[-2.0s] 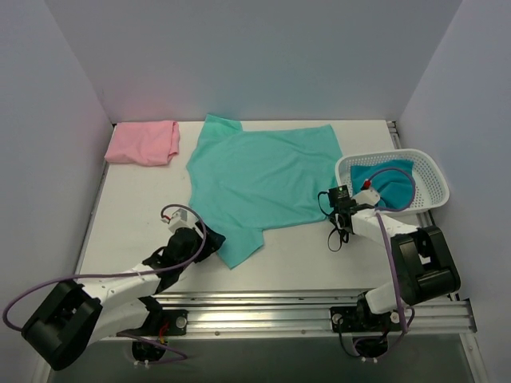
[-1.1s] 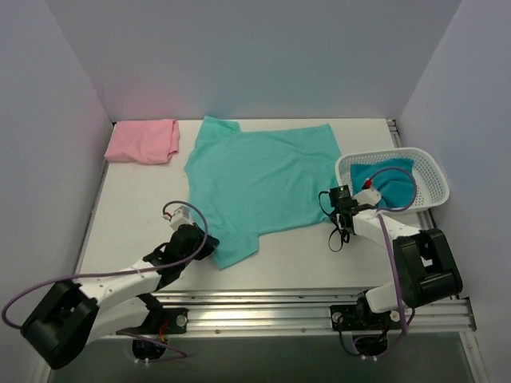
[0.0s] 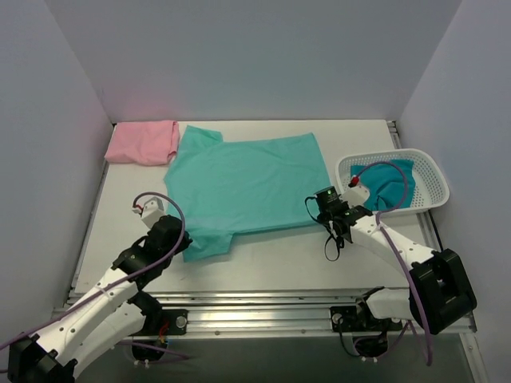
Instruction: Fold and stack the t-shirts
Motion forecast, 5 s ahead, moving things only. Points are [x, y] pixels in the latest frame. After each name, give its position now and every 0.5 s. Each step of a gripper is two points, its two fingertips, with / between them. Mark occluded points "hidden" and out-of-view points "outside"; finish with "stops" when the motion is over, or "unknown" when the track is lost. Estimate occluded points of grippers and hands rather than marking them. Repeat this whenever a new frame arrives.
light turquoise t-shirt: [240, 187] [240, 179] [242, 173] [242, 170] [241, 168] stops
left gripper: [191, 239]/[192, 242] [188, 205]/[189, 209] [184, 177]/[185, 180] [172, 163]/[184, 172] [157, 152]/[178, 166] [148, 147]/[175, 163] stops
right gripper: [317, 219]/[319, 221] [305, 192]/[308, 193] [291, 168]/[293, 170] [260, 170]/[276, 172] [226, 178]/[252, 180] [206, 181]/[238, 184] [204, 180]/[236, 184] [200, 186]/[228, 189] [201, 187]/[220, 190] [206, 186]/[211, 188] [210, 164]/[222, 172]

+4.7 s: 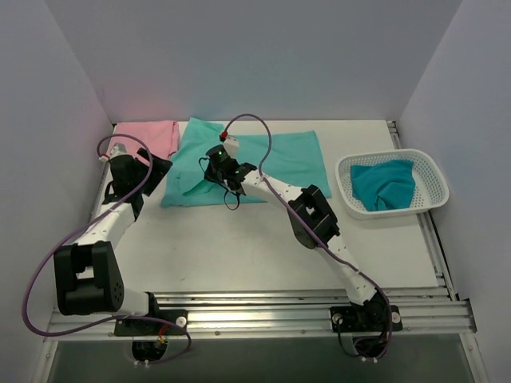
light turquoise t-shirt: [241, 167] [243, 165] [244, 164] [244, 165] [244, 165] [241, 163] [240, 163] [240, 162] [246, 175] [248, 188] [246, 196]
left gripper: [147, 148]/[172, 164] [147, 148]/[173, 164] [160, 144]/[185, 160] [192, 133]/[215, 151] [200, 127]/[222, 146] [189, 117]/[209, 136] [175, 124]/[197, 142] [183, 150]/[203, 170] [194, 177]/[211, 197] [192, 167]/[209, 189] [185, 137]/[203, 162]
right gripper: [204, 177]/[208, 180] [213, 157]/[230, 168] [223, 145]/[248, 161] [235, 151]/[258, 167] [242, 162]/[266, 178] [253, 160]/[276, 176] [265, 162]/[289, 178] [283, 171]/[301, 183] [299, 191]/[311, 200] [299, 194]/[316, 205] [292, 186]/[319, 201]

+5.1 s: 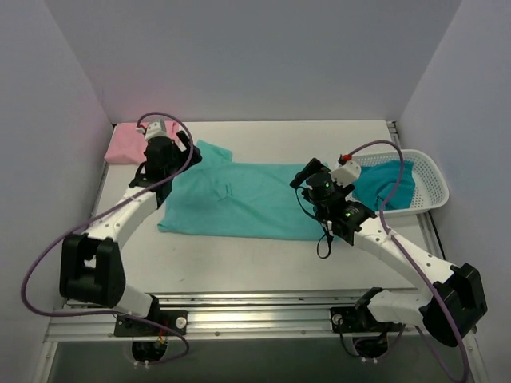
left gripper: [184, 132]/[202, 158] [184, 119]/[202, 142] [186, 109]/[203, 129] [197, 112]/[214, 133] [197, 118]/[213, 139] [198, 132]/[207, 143] [200, 142]/[203, 146] [195, 146]/[197, 148] [185, 148]/[187, 150] stops
right gripper: [291, 184]/[319, 200] [289, 185]/[317, 201] [287, 186]/[315, 202] [286, 187]/[315, 203] [286, 188]/[315, 203] [286, 188]/[314, 203] [294, 187]/[318, 200] [289, 166]/[308, 175] [284, 160]/[297, 164] [294, 151]/[306, 156] [290, 149]/[305, 155]

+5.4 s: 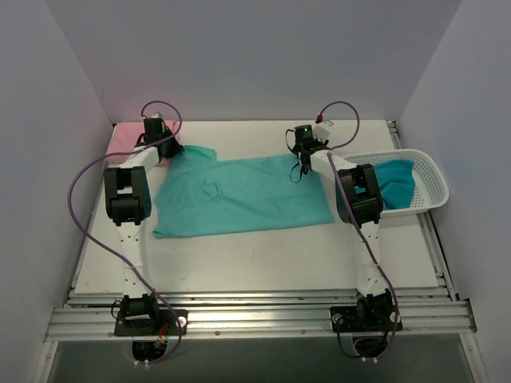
light turquoise t-shirt: [240, 193] [240, 192] [240, 192] [240, 193] [240, 194] [241, 200] [244, 210] [248, 218] stops
left gripper: [182, 147]/[184, 149] [182, 147]/[184, 149] [182, 145]/[184, 147] [182, 143]/[184, 145] [180, 150]/[182, 153] [183, 164]/[184, 168] [175, 184]/[176, 188] [175, 180]/[188, 206] [168, 180]/[188, 209] [172, 180]/[192, 209] [178, 179]/[197, 208]
right gripper: [293, 150]/[303, 155] [296, 152]/[299, 154] [297, 154]/[300, 155] [299, 157]/[302, 158] [299, 163]/[303, 164] [304, 178]/[307, 180] [312, 193]/[315, 195] [312, 200]/[320, 204] [303, 198]/[320, 204] [296, 195]/[317, 202] [297, 199]/[317, 206]

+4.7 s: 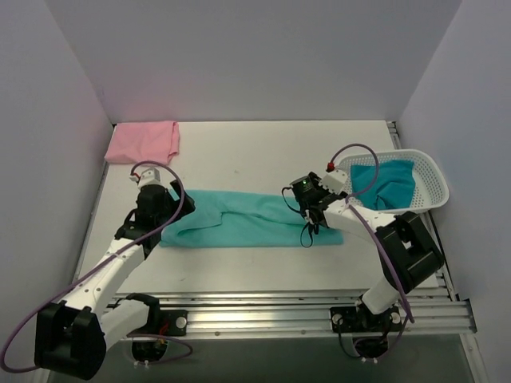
light turquoise t-shirt: [249, 219] [249, 219] [249, 219] [253, 218] [259, 215] [260, 214] [262, 212] [265, 214] [273, 209] [268, 204] [257, 198]
white perforated basket: [392, 182] [392, 182] [392, 182] [392, 182] [392, 182] [394, 181] [398, 182] [403, 185] [395, 186] stops
left gripper: [176, 180]/[195, 208] [180, 179]/[198, 207] [182, 178]/[200, 207] [182, 177]/[200, 206] [182, 177]/[200, 205] [182, 176]/[200, 205] [193, 184]/[210, 212] [203, 191]/[218, 214] [217, 200]/[223, 209] [215, 194]/[218, 197] [209, 170]/[211, 173]
right gripper: [294, 193]/[315, 201] [300, 206]/[318, 211] [300, 208]/[318, 212] [301, 202]/[315, 206] [306, 196]/[315, 199] [309, 186]/[315, 189] [311, 179]/[316, 182] [315, 187]/[321, 190] [313, 194]/[319, 197] [297, 197]/[301, 199] [286, 203]/[290, 206]

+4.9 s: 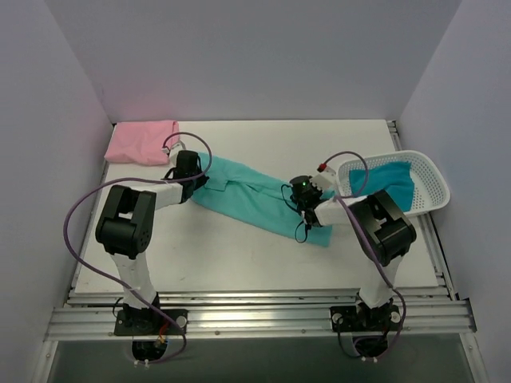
light turquoise t-shirt: [261, 199] [239, 196] [229, 199] [230, 201] [231, 202] [231, 202] [231, 202] [233, 202] [234, 202] [238, 205] [243, 208]
left gripper: [207, 176]/[208, 180] [222, 140]/[223, 143] [222, 118]/[240, 140] [184, 86]/[211, 107] [198, 169]/[219, 194] [194, 219]/[216, 241] [200, 230]/[223, 252] [218, 236]/[238, 258] [224, 257]/[232, 268] [223, 268]/[225, 272] [219, 269]/[220, 273]
right gripper: [291, 198]/[295, 200] [261, 230]/[264, 232] [234, 242]/[238, 246] [235, 252]/[244, 255] [257, 236]/[279, 247] [265, 249]/[288, 259] [263, 254]/[281, 263] [267, 249]/[278, 258] [270, 250]/[276, 255] [271, 258]/[274, 262] [262, 274]/[265, 277]

